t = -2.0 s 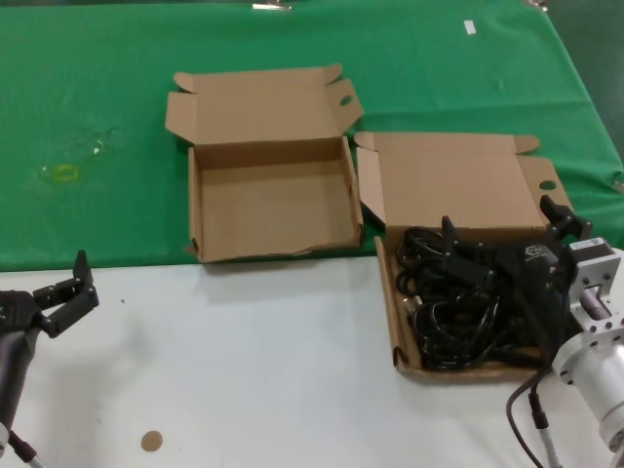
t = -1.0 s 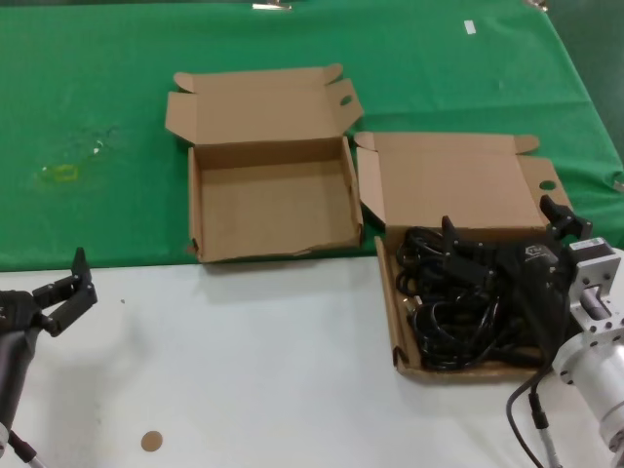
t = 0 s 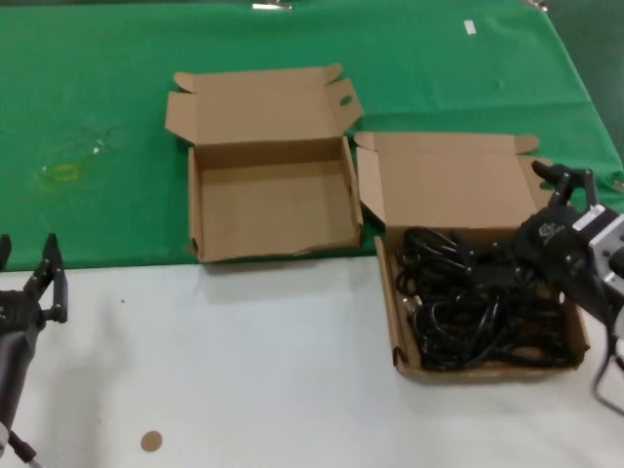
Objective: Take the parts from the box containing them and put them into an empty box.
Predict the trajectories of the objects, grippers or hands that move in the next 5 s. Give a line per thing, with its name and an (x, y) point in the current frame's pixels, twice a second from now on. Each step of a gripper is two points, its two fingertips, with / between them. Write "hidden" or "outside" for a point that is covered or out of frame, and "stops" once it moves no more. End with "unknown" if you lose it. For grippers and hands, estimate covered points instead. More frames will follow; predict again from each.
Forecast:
bundled black power cord: (472, 308) (472, 308) (472, 308) (472, 308) (471, 308) (470, 308) (451, 279) (420, 230) (389, 181) (310, 176) (267, 183)
robot's left gripper: (8, 245)/(56, 242) (24, 242)/(42, 241) (30, 241)/(37, 241) stops
robot's right gripper: (456, 235)/(535, 170) (482, 287)/(504, 184) (511, 330)/(484, 229) (513, 342)/(479, 254) (494, 336)/(470, 276) (490, 321)/(477, 290) (500, 309)/(495, 295) (489, 250)/(486, 239) (413, 187)/(410, 177) (309, 189)/(306, 178) (269, 197)/(266, 187)

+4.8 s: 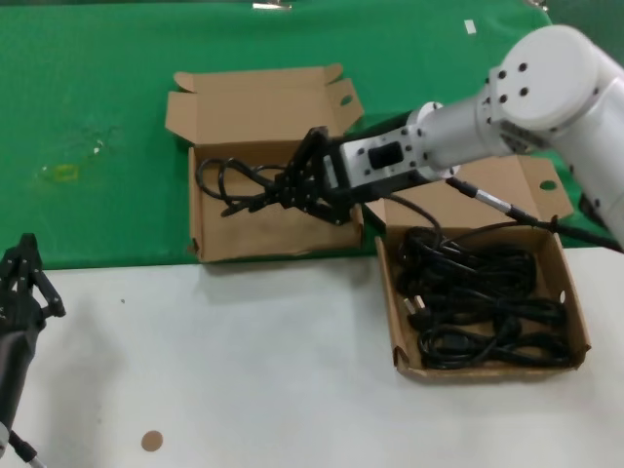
bundled black power cord: (268, 186) (264, 179) (257, 208) stops
robot's left gripper: (30, 241)/(37, 241) (30, 241)/(37, 241) (30, 241)/(37, 241) (30, 241)/(37, 241) (22, 243)/(46, 241) (3, 248)/(63, 244) outside/(79, 249) outside/(87, 254) stops
robot's right gripper: (276, 199)/(273, 189) (271, 191)/(268, 182) (272, 188)/(268, 174) (275, 199)/(264, 163) (265, 216)/(261, 150) (268, 227)/(292, 144) (296, 224)/(350, 151) (351, 221)/(427, 169) (425, 222)/(515, 195) (436, 223)/(528, 199) (436, 223)/(528, 199)

